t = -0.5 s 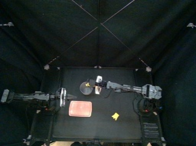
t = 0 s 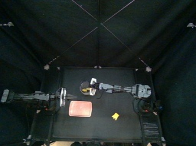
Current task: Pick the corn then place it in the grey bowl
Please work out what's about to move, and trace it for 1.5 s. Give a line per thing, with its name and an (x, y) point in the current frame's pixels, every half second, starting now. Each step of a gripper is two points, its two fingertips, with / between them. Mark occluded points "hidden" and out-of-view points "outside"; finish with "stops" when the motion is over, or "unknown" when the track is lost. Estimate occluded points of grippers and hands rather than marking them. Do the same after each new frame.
right gripper: (85, 91)/(85, 88) (92, 88)/(93, 82) (103, 89)/(104, 82) (116, 94)/(117, 86)

